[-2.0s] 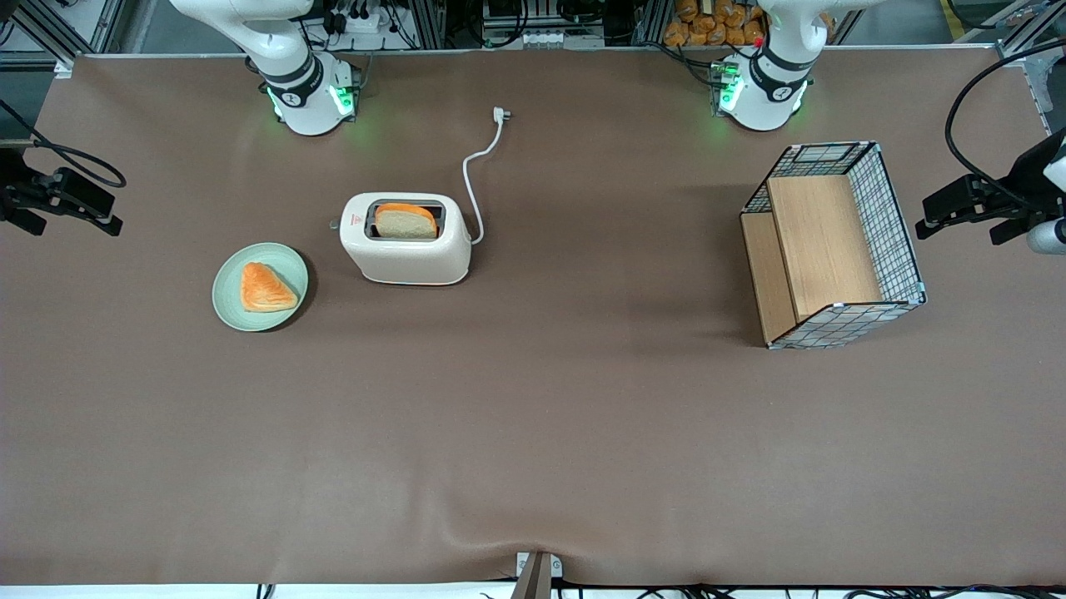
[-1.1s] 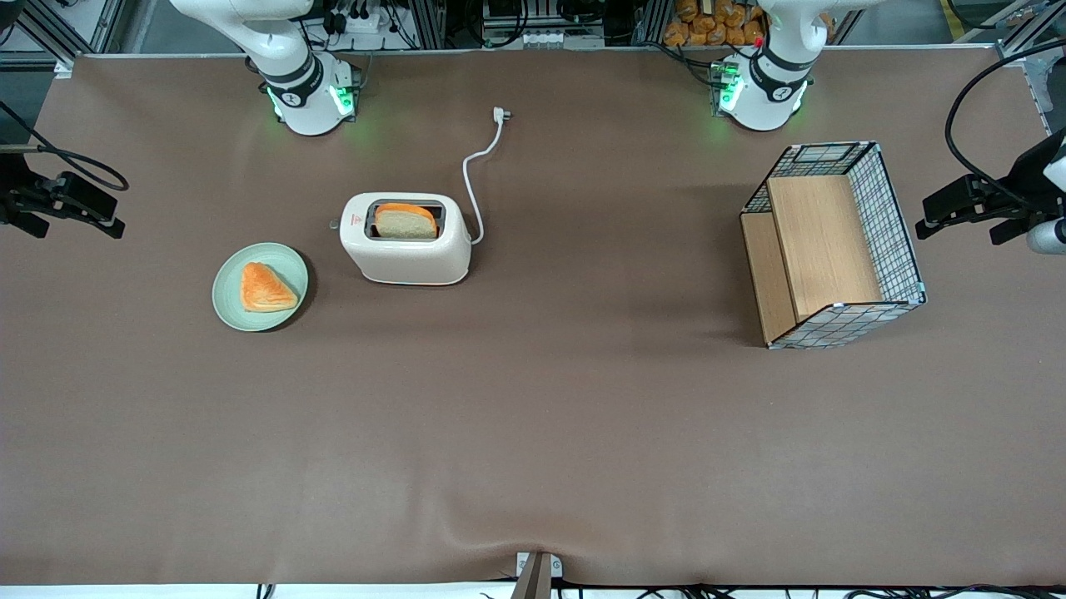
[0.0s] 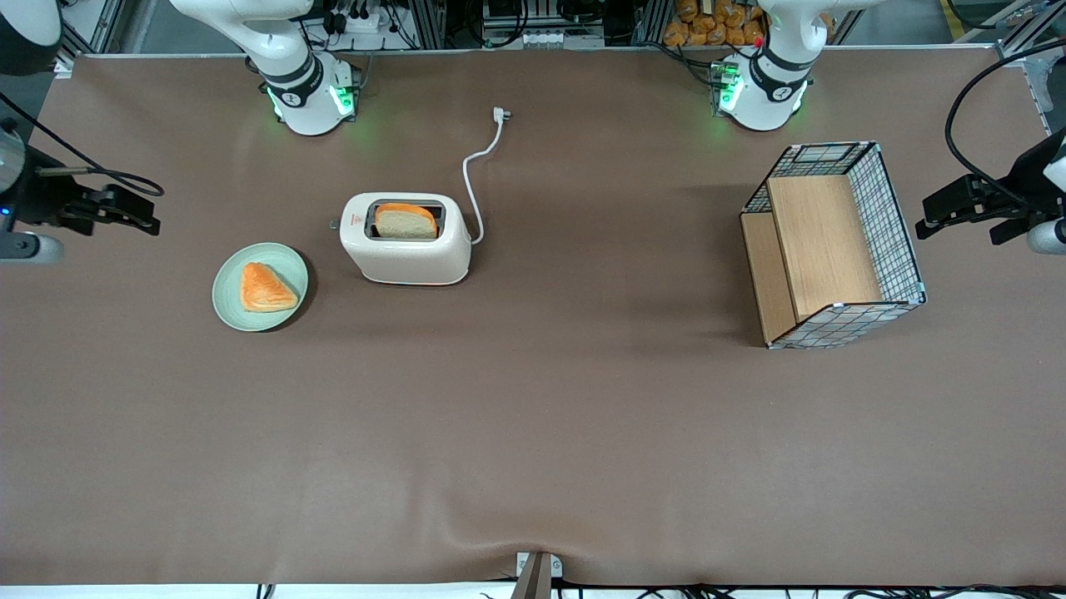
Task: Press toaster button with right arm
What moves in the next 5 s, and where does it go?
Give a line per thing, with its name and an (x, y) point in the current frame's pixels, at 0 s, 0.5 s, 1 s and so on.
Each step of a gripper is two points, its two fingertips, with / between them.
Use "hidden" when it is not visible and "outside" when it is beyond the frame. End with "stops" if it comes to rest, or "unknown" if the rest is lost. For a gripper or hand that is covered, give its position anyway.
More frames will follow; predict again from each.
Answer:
gripper: (94, 229)/(155, 228) (172, 222)/(182, 221) (230, 213)/(231, 213) (276, 202)/(277, 202) (300, 214)/(301, 214) (319, 216)/(320, 216) (331, 219)/(331, 219) (332, 222)/(332, 222) stops

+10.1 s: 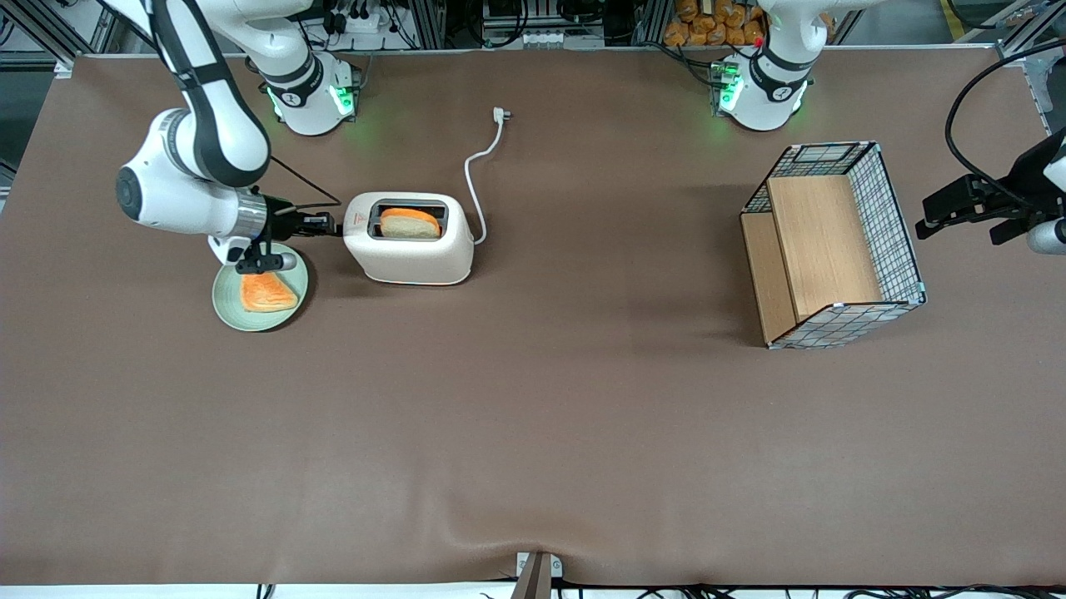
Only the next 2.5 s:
gripper: (340, 231)/(341, 231) (293, 223)/(296, 222) (194, 228)/(233, 224) (79, 233)/(148, 232) (27, 218)/(102, 219) (38, 209)/(108, 210)

